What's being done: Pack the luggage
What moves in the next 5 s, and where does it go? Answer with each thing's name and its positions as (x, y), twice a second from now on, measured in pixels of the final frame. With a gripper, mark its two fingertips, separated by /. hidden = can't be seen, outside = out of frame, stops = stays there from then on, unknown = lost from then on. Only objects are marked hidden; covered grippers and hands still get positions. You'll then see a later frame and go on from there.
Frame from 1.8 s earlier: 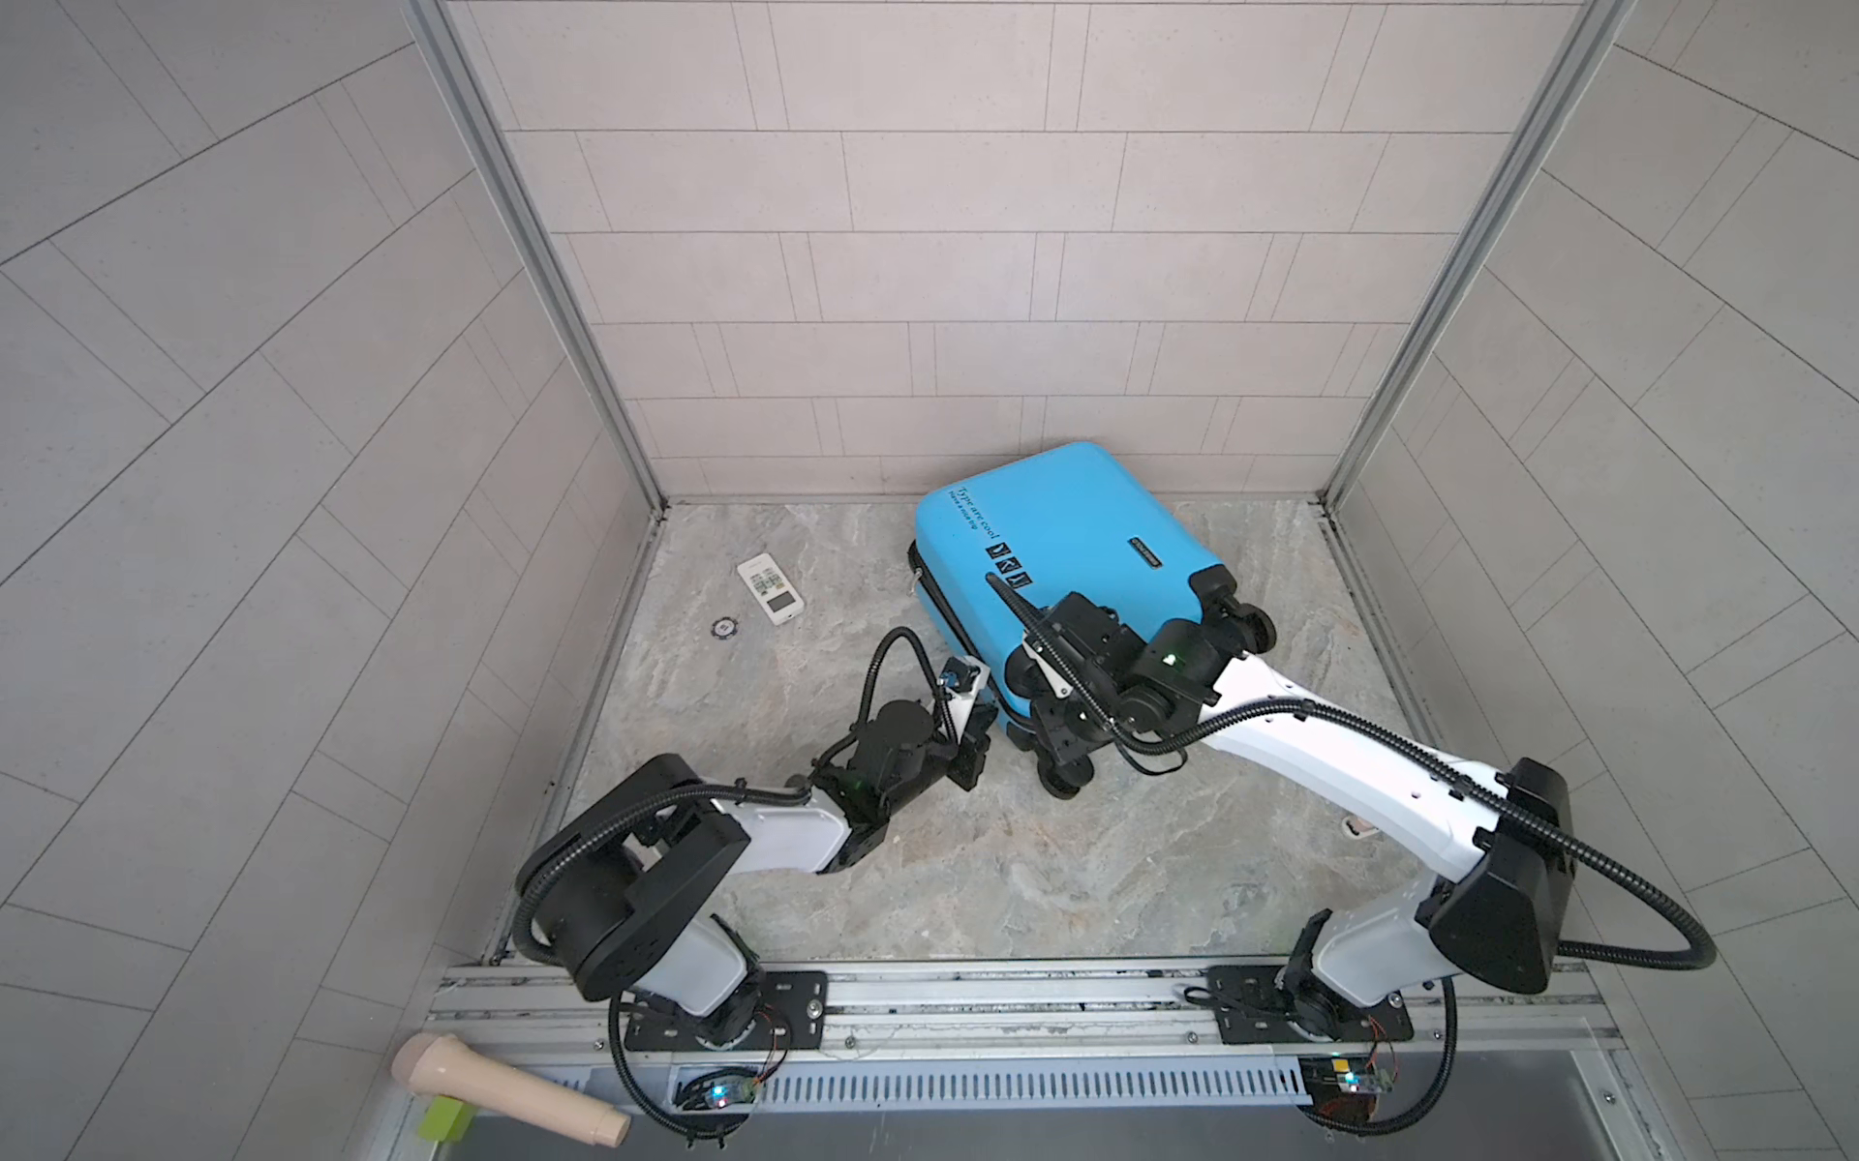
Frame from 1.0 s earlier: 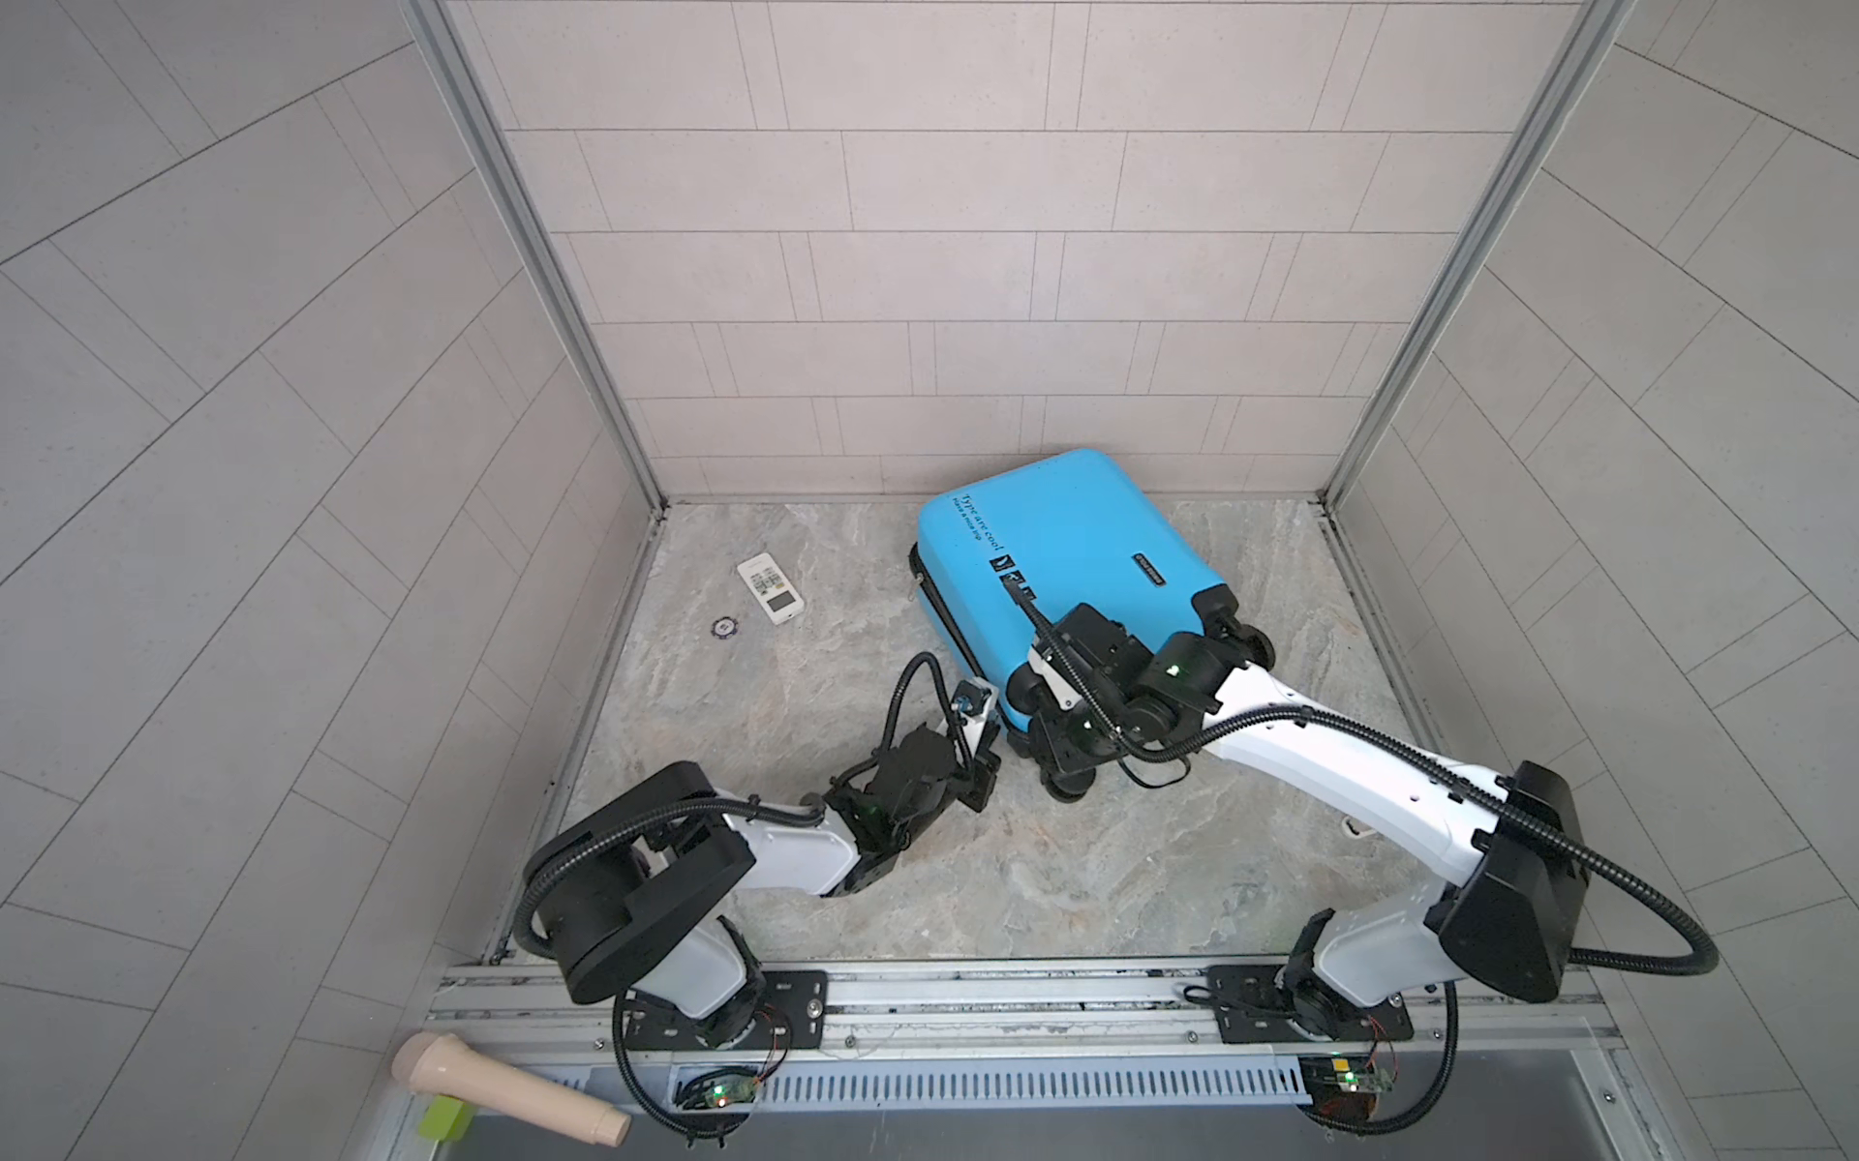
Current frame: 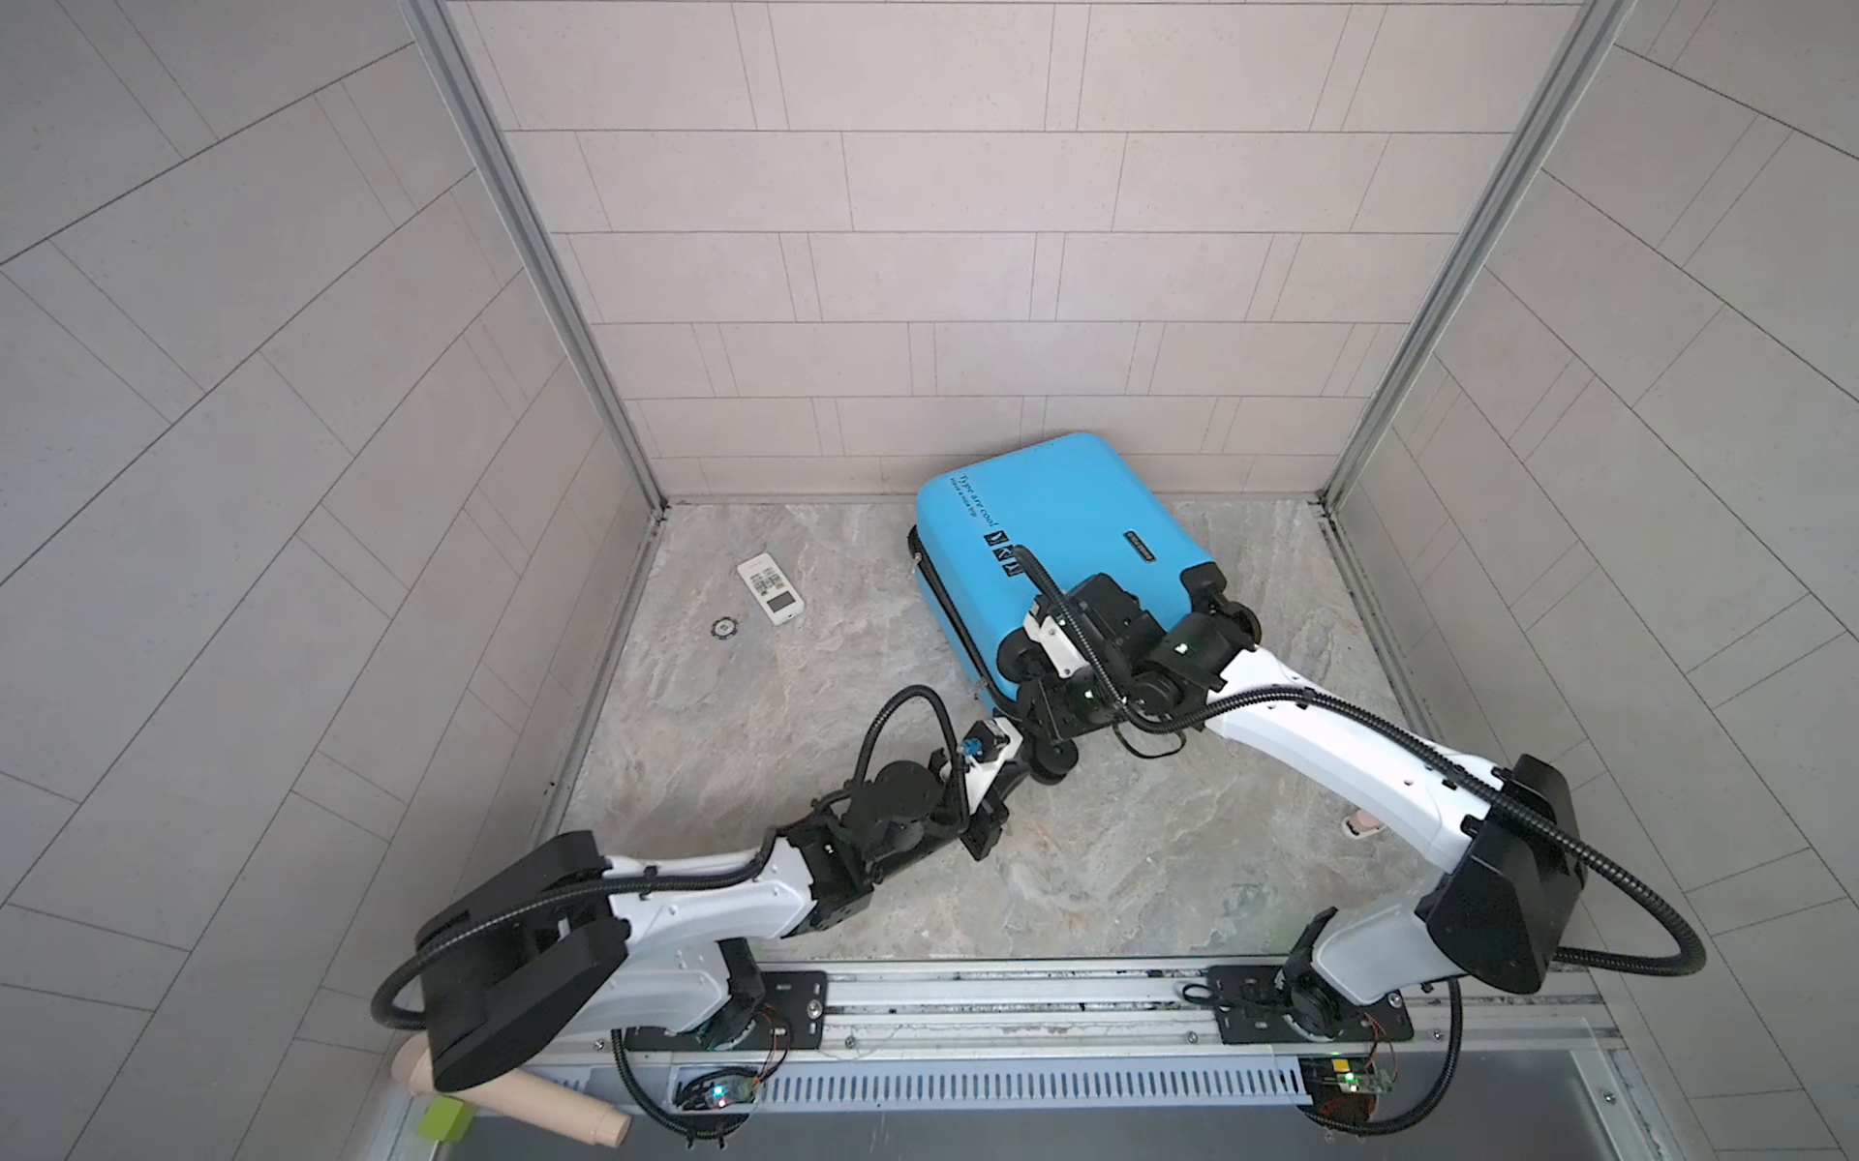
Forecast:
left gripper: (1019, 755)/(1028, 763) (973, 715)/(1011, 729) (963, 717)/(1006, 735) (980, 741)/(1011, 761) (1009, 741)/(1031, 757) (1014, 730)/(1032, 743) (1019, 719)/(1033, 728) stops
right gripper: (1025, 700)/(1057, 726) (1046, 718)/(1078, 744) (1061, 724)/(1093, 751) (1066, 726)/(1098, 752) (1066, 726)/(1098, 752) (1067, 726)/(1099, 752) (1068, 726)/(1100, 752) (1069, 724)/(1101, 750) (1063, 716)/(1095, 742) stops

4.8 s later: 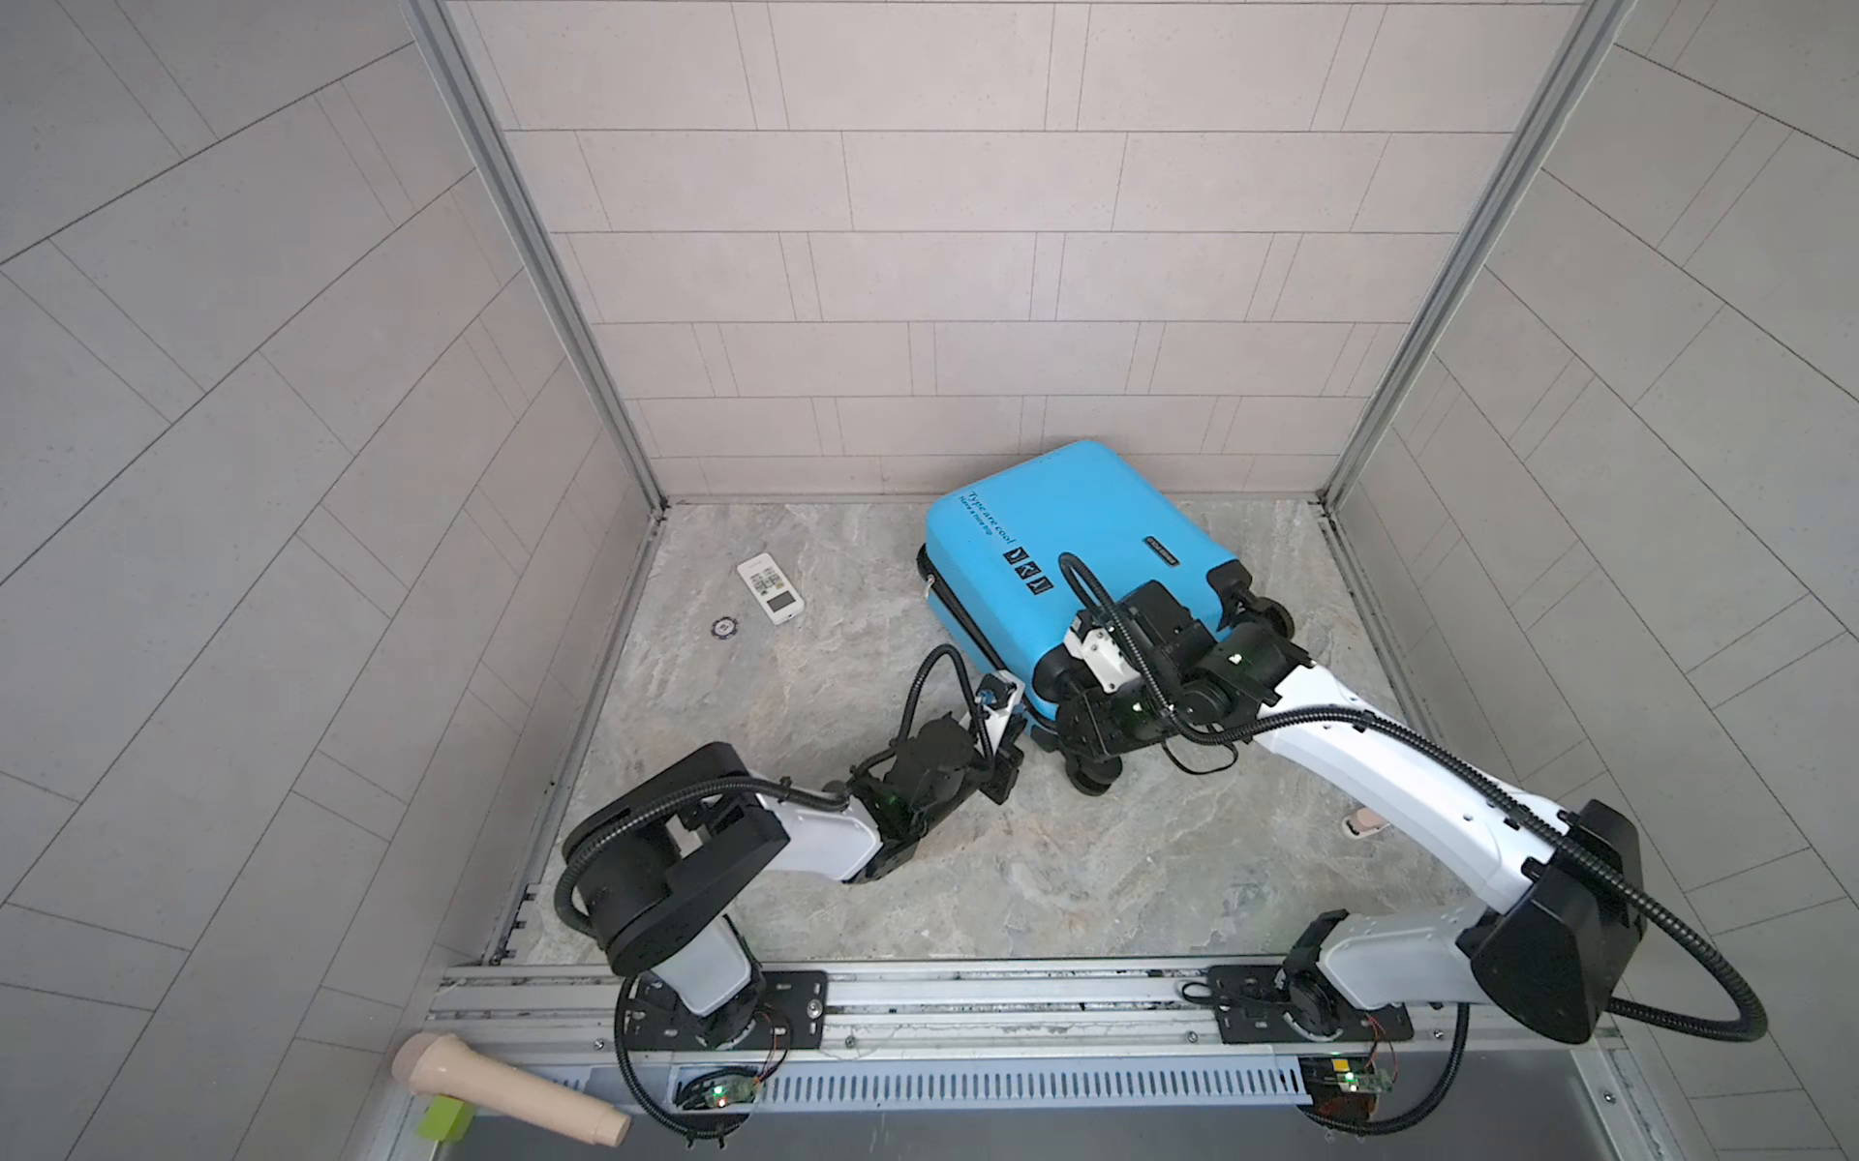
left gripper: (1017, 711)/(1025, 717) (1023, 714)/(1032, 719) (1029, 723)/(1038, 729) (1047, 742)/(1061, 753) (1065, 768)/(1093, 787) (1016, 745)/(1050, 761) (943, 716)/(994, 720) (858, 646)/(900, 639) (898, 594)/(916, 595) (910, 583)/(923, 589) (902, 634)/(924, 633)
right gripper: (1057, 714)/(1089, 740) (1061, 707)/(1093, 733) (1060, 703)/(1092, 729) (1047, 702)/(1078, 729) (1052, 672)/(1075, 705) (1142, 607)/(1149, 652) (1251, 522)/(1226, 560) (1210, 520)/(1187, 557) (1160, 563)/(1150, 611) (1168, 585)/(1161, 631) (1181, 608)/(1173, 650)

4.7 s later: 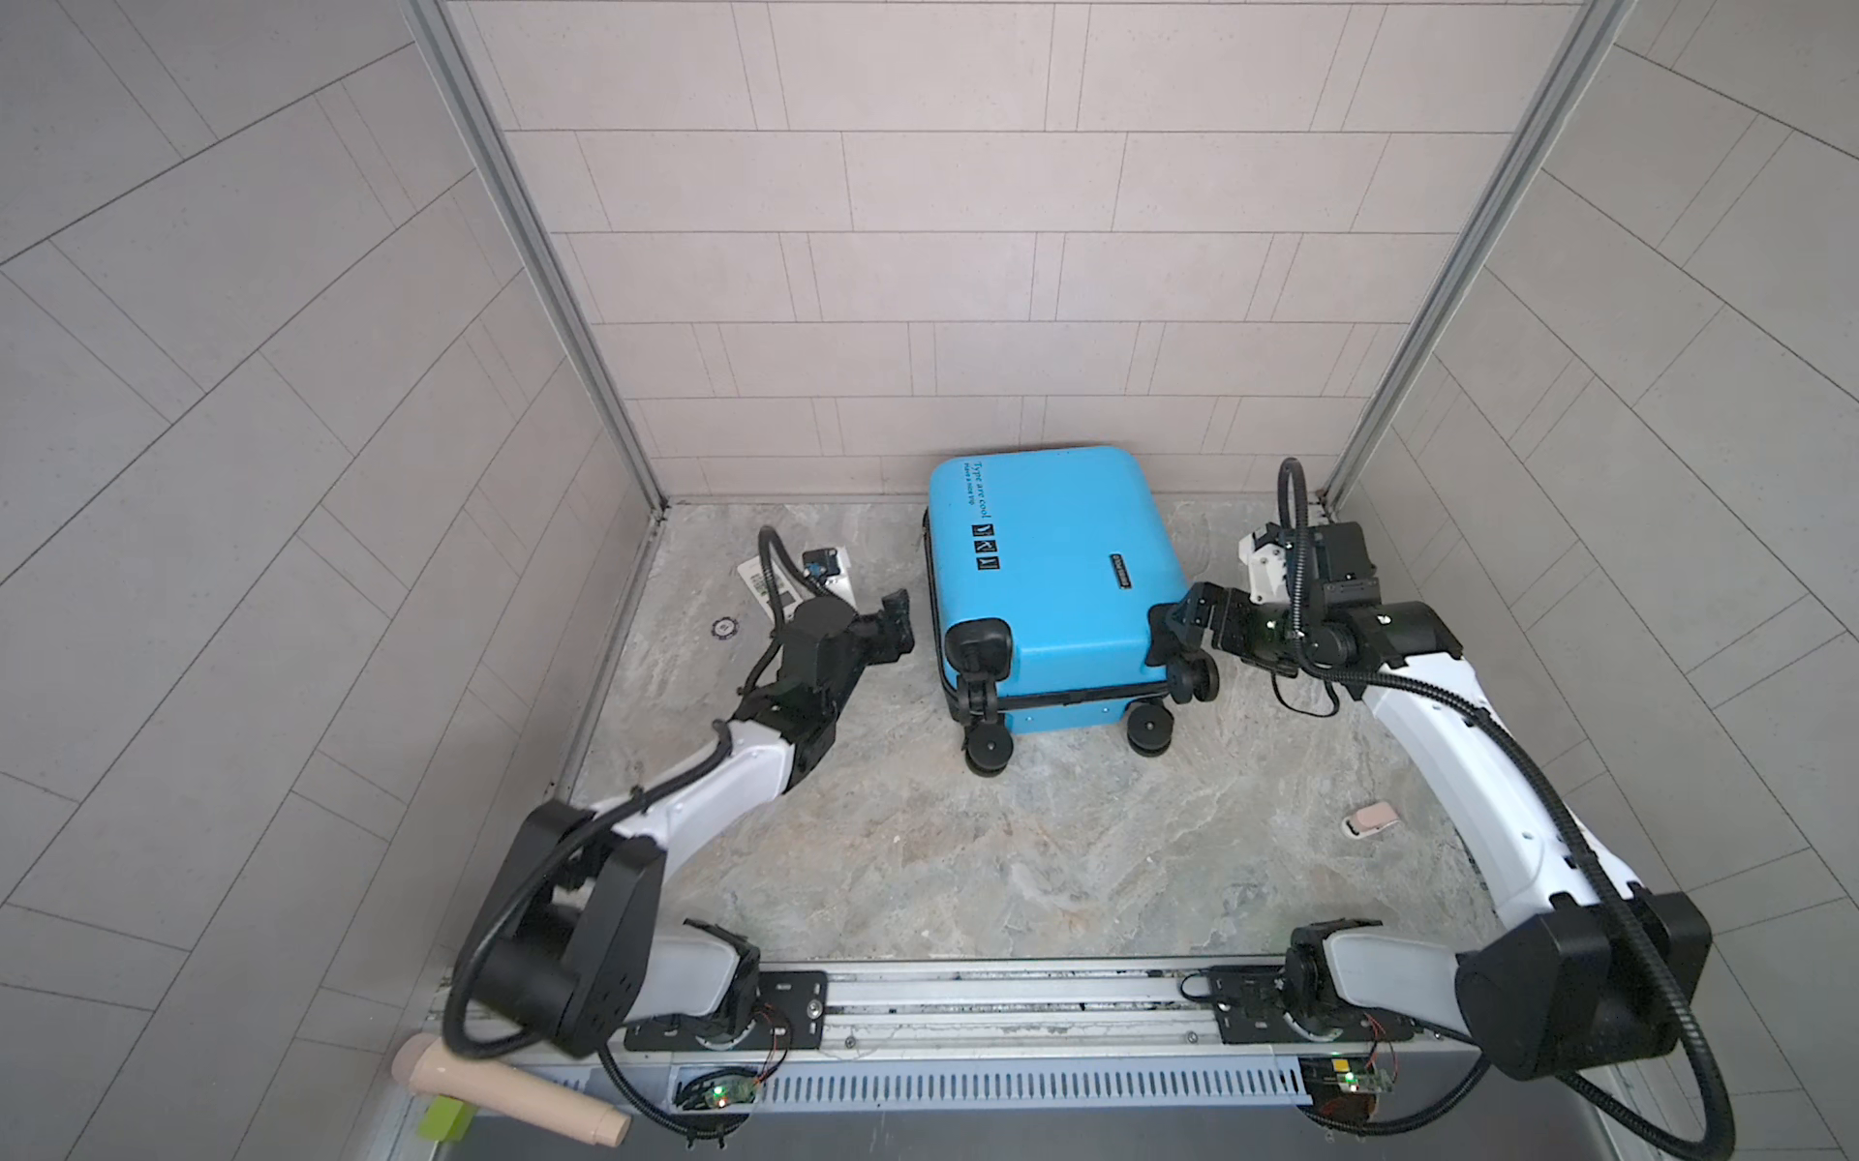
blue suitcase: (1060, 595) (1060, 595) (1060, 595) (1060, 595) (1060, 592) (1060, 592) (1060, 592) (1054, 595) (1030, 597) (1011, 598) (1011, 598)
left gripper: (886, 595)/(906, 589) (916, 668)/(940, 670) (947, 740)/(973, 752) (959, 705)/(976, 711) (961, 700)/(973, 705) (956, 700)/(967, 705) (960, 704)/(971, 709) (976, 705)/(988, 711) (1053, 717)/(1067, 724) (1089, 727)/(1109, 736) (977, 734)/(1016, 746)
right gripper: (1185, 592)/(1176, 636) (1178, 621)/(1171, 662) (1171, 650)/(1165, 688) (1168, 650)/(1162, 688) (1165, 650)/(1162, 688) (1165, 650)/(1162, 688) (1163, 656)/(1162, 692) (1153, 662)/(1153, 697) (1127, 663)/(1127, 700) (1107, 665)/(1107, 702) (1107, 665)/(1107, 702)

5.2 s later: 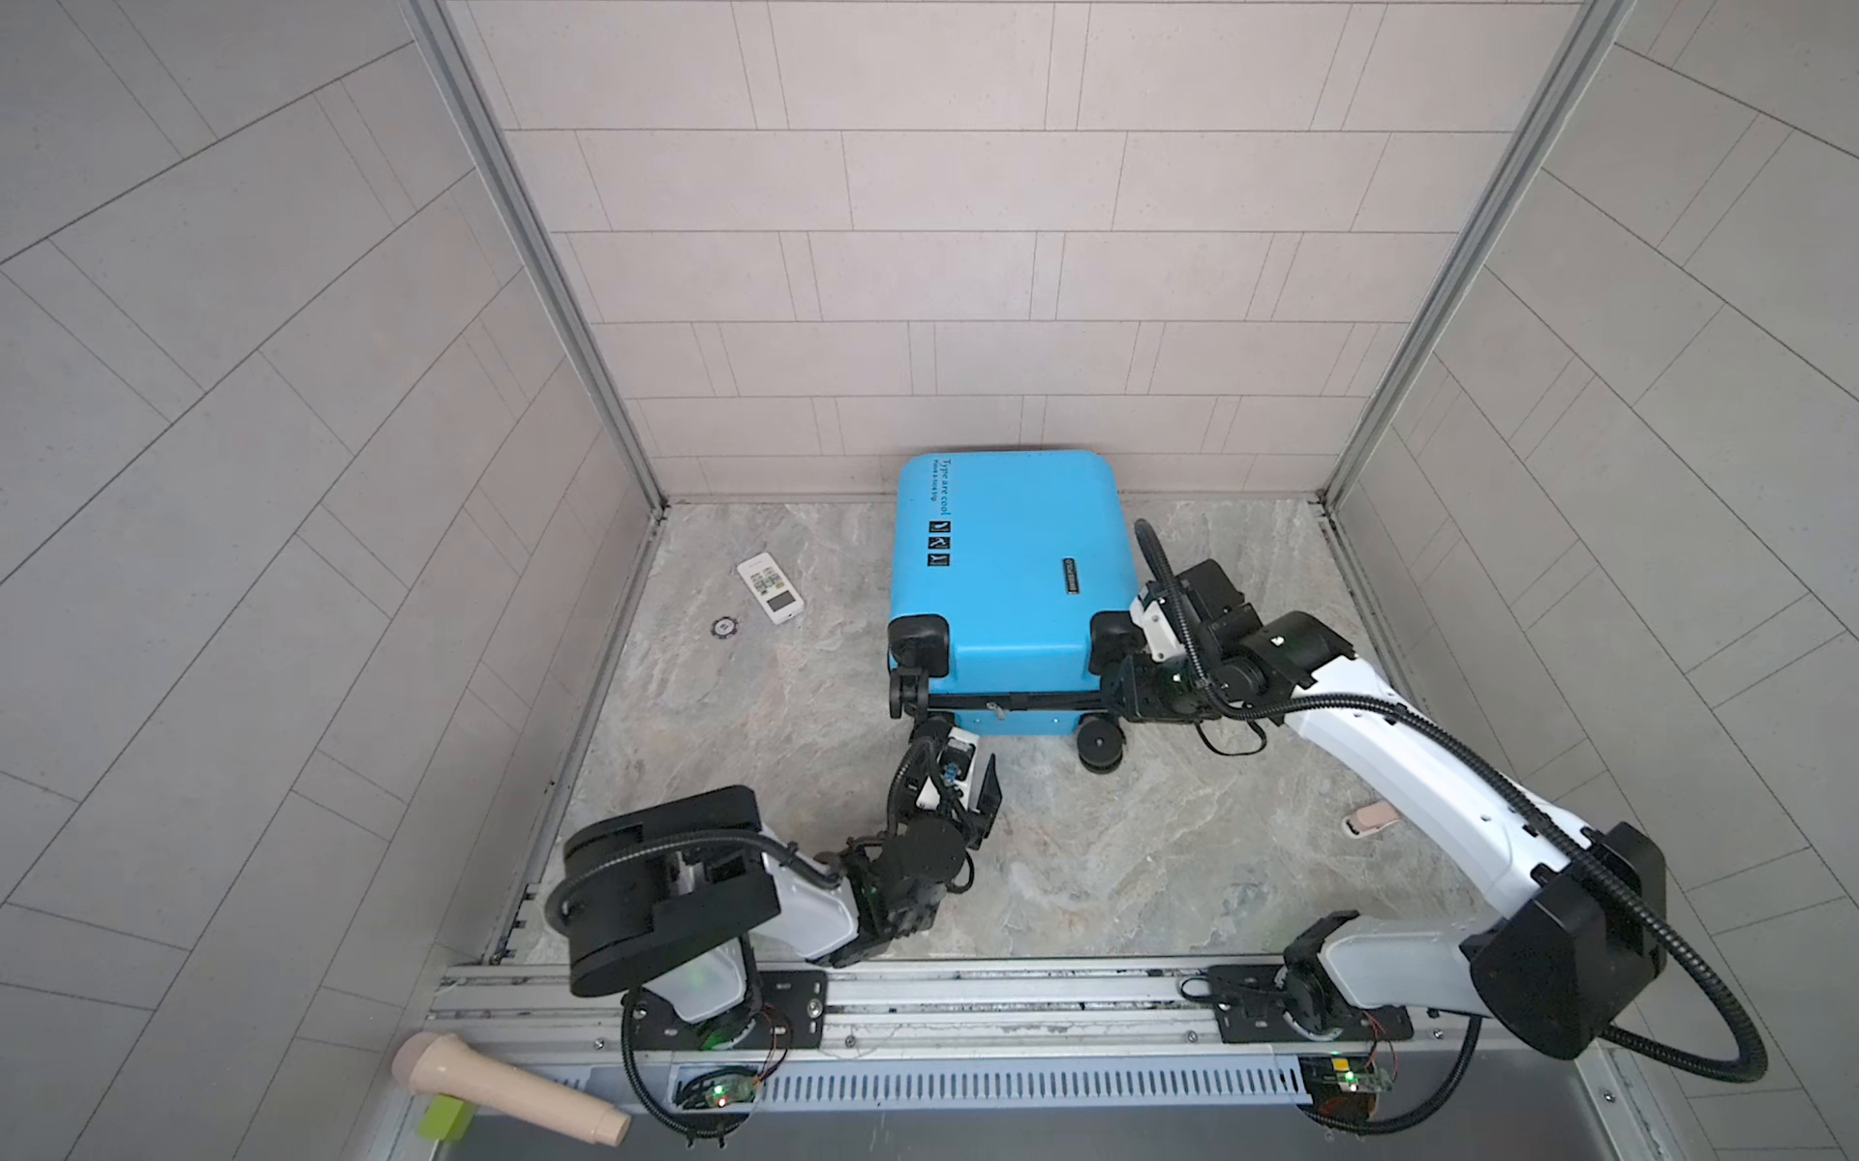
left gripper: (964, 740)/(993, 752) (982, 718)/(1006, 726) (985, 705)/(1002, 708) (975, 698)/(987, 701) (967, 700)/(979, 702) (1017, 700)/(1029, 702) (1096, 701)/(1110, 704) (1113, 716)/(1156, 728) (1063, 702)/(1101, 715) (835, 690)/(878, 686) (873, 675)/(929, 675)
right gripper: (1107, 665)/(1107, 702) (1107, 665)/(1107, 702) (1107, 665)/(1107, 702) (1107, 665)/(1107, 702) (1104, 655)/(1104, 693) (1099, 651)/(1099, 688) (1096, 656)/(1096, 694) (1103, 654)/(1103, 692) (1137, 625)/(1137, 668) (1164, 691)/(1159, 719) (1120, 717)/(1127, 751)

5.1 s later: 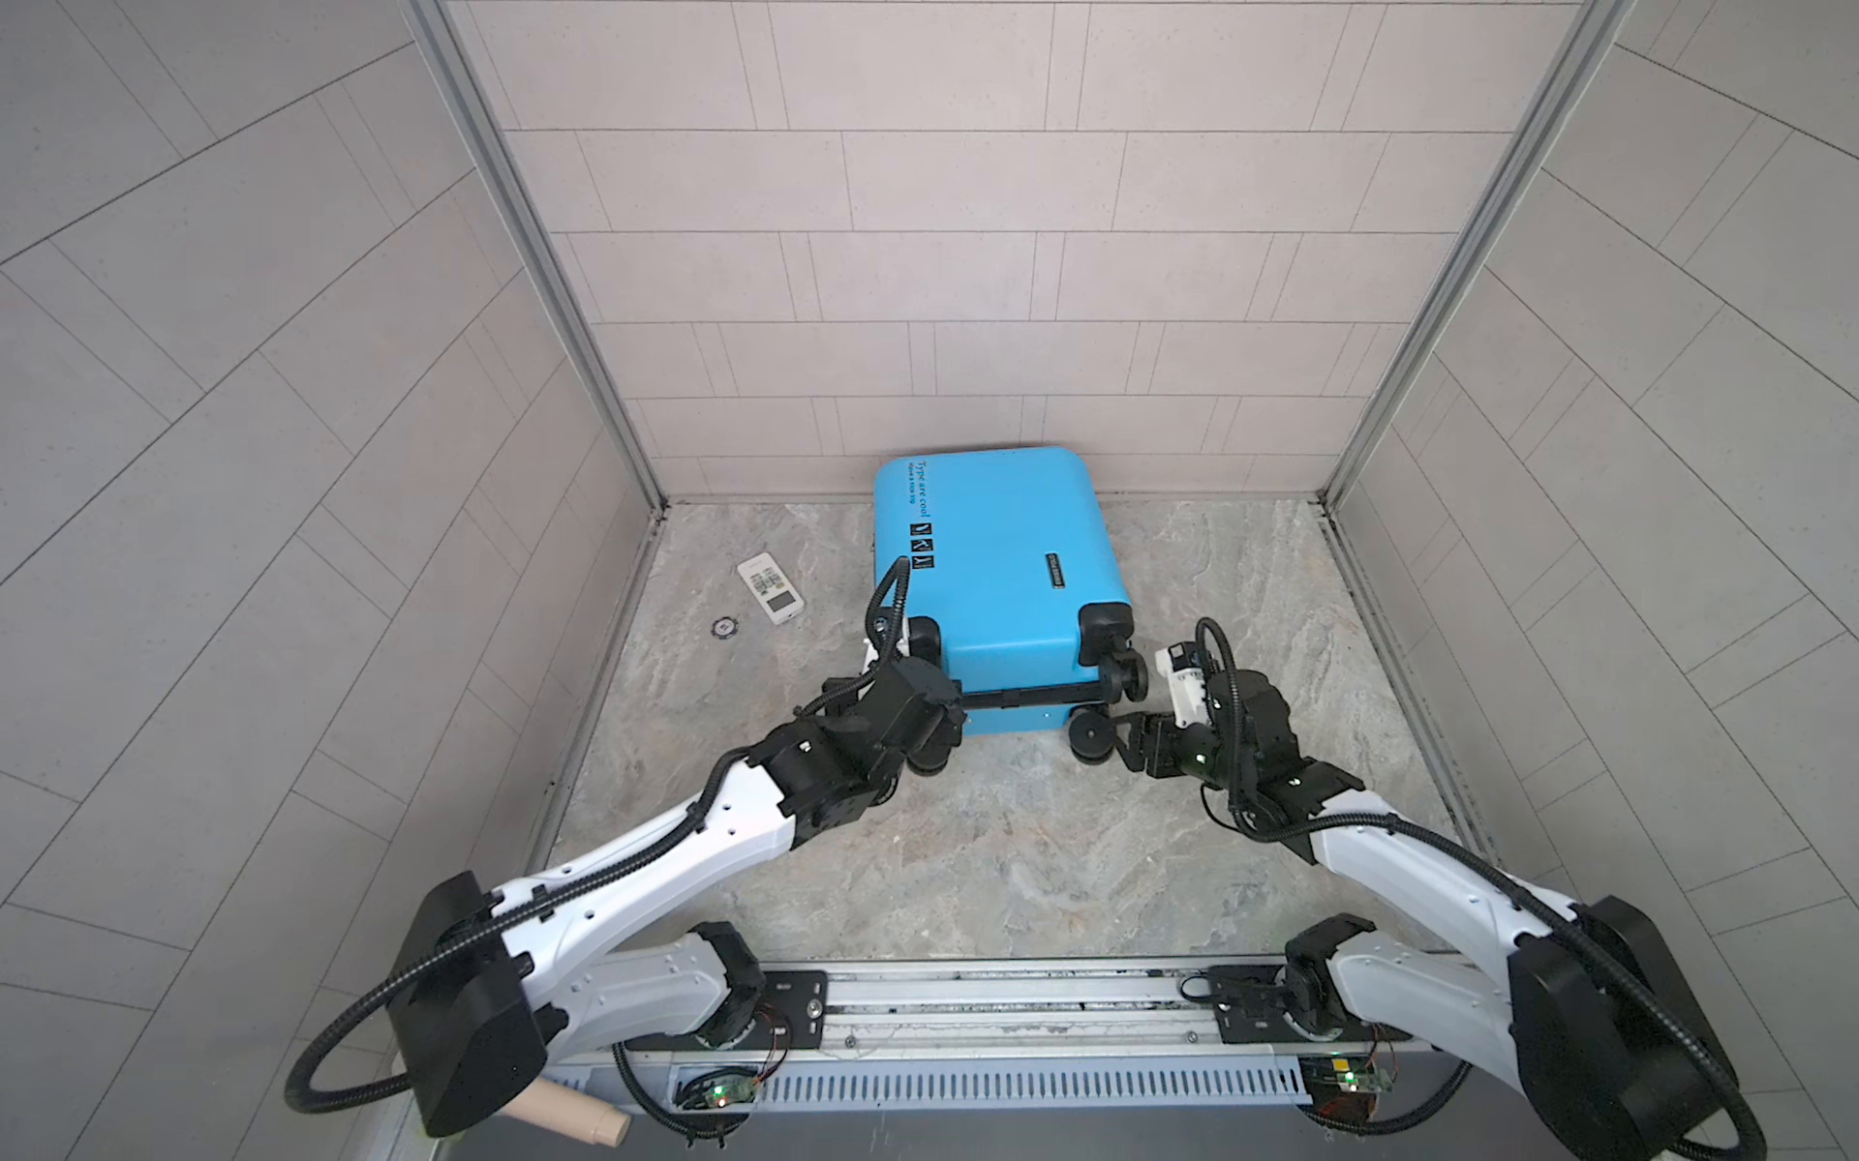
blue suitcase: (999, 595) (999, 595) (998, 594) (993, 595) (983, 601) (956, 601) (956, 601) (956, 601) (953, 604) (999, 610) (1014, 607)
left gripper: (883, 673)/(941, 673) (898, 669)/(947, 673) (903, 668)/(950, 673) (897, 671)/(943, 677) (880, 679)/(926, 685) (854, 668)/(897, 679) (837, 605)/(857, 652) (819, 551)/(834, 580) (842, 514)/(854, 540) (927, 482)/(938, 511) (960, 461)/(971, 494)
right gripper: (1112, 720)/(1121, 755) (1108, 705)/(1115, 730) (1108, 698)/(1114, 713) (1115, 691)/(1121, 703) (1125, 675)/(1131, 687) (1114, 648)/(1123, 663) (1120, 636)/(1131, 654) (1089, 641)/(1098, 659) (1075, 668)/(1083, 688) (1066, 726)/(1078, 749) (1046, 737)/(1064, 763)

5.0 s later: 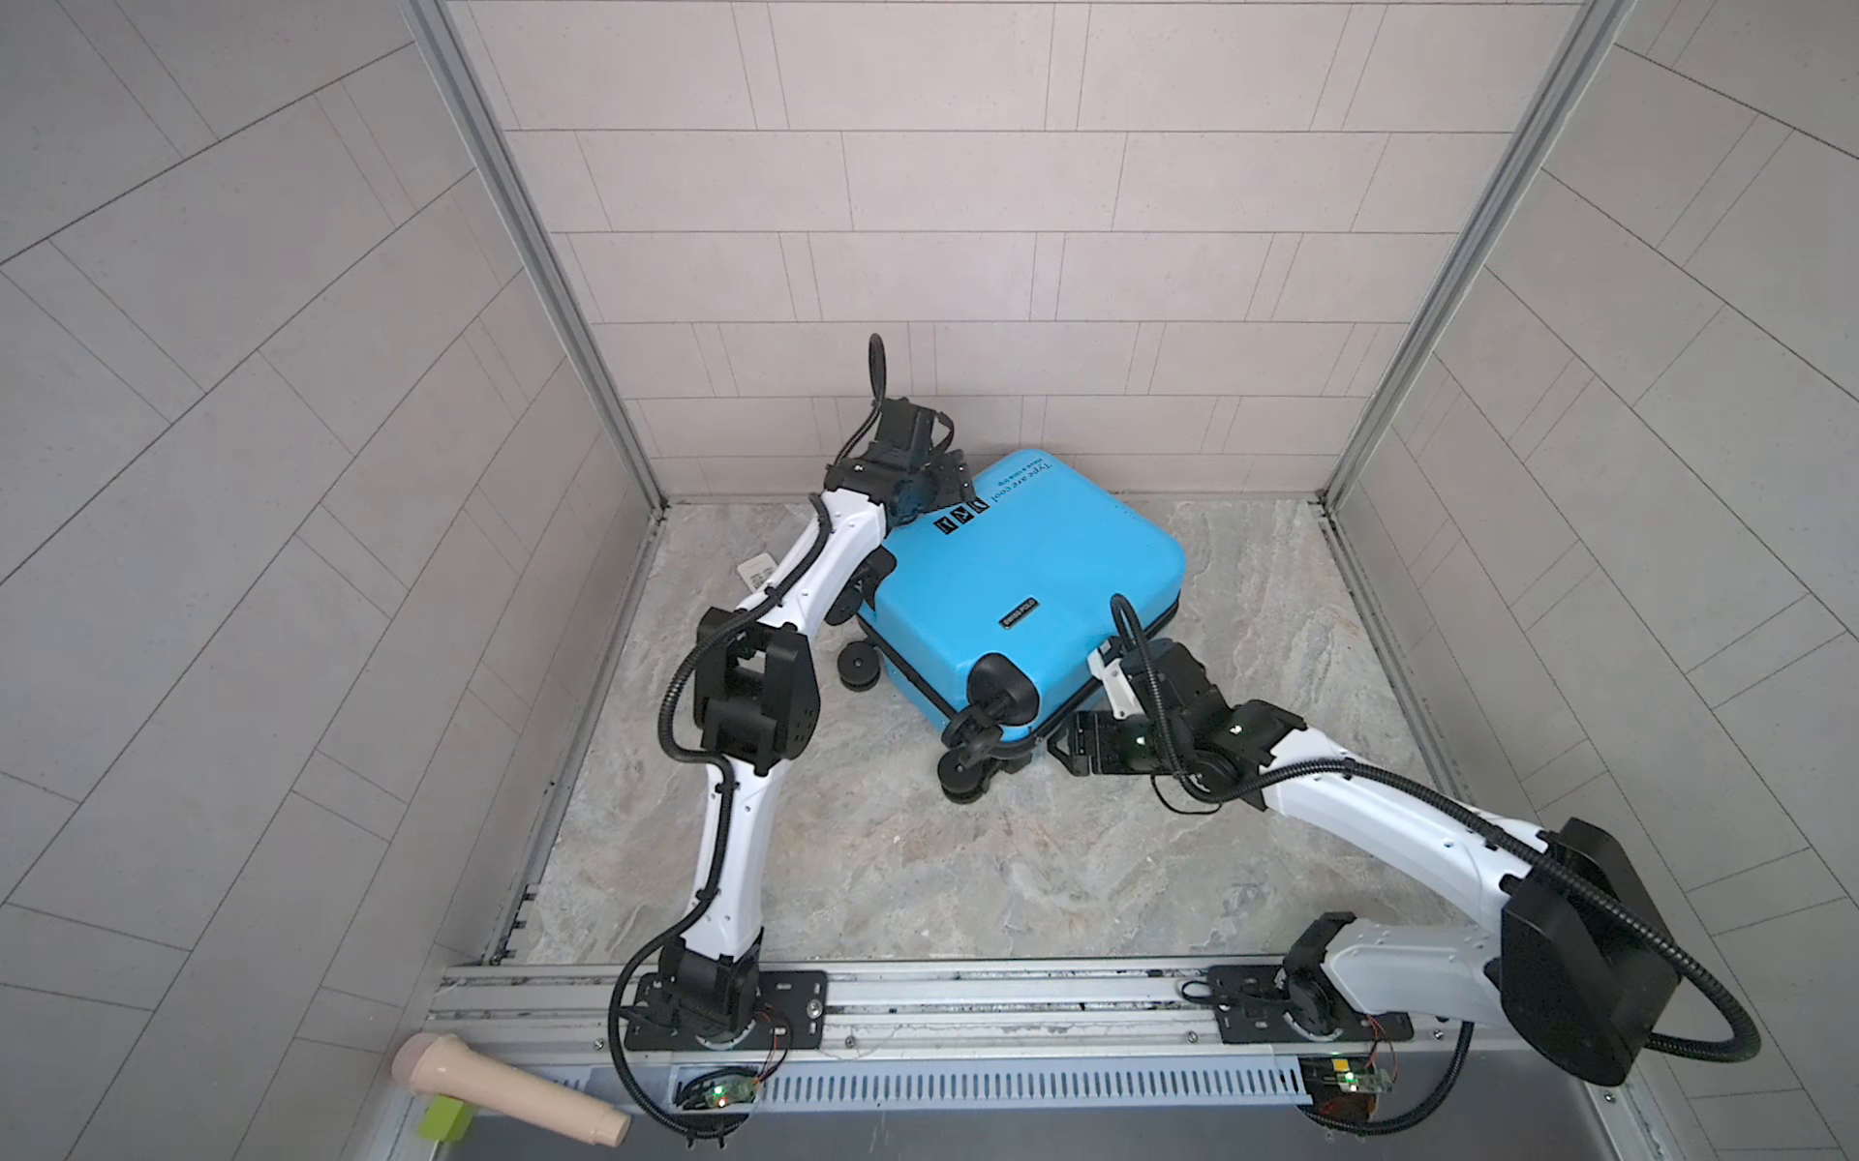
left gripper: (961, 461)/(973, 493) (941, 456)/(950, 508) (941, 763)/(941, 830) (973, 761)/(987, 814) (980, 746)/(1003, 782) (979, 736)/(1007, 763) (978, 730)/(1007, 753) (974, 726)/(1003, 747) stops
right gripper: (1046, 737)/(1063, 763) (1054, 729)/(1075, 755) (1075, 737)/(1104, 775) (1082, 753)/(1108, 791) (1071, 751)/(1103, 791) (1057, 753)/(1093, 799) (1046, 756)/(1083, 805) (1036, 753)/(1074, 799) (1029, 752)/(1066, 796) (1028, 743)/(1046, 765) (1028, 737)/(1040, 752)

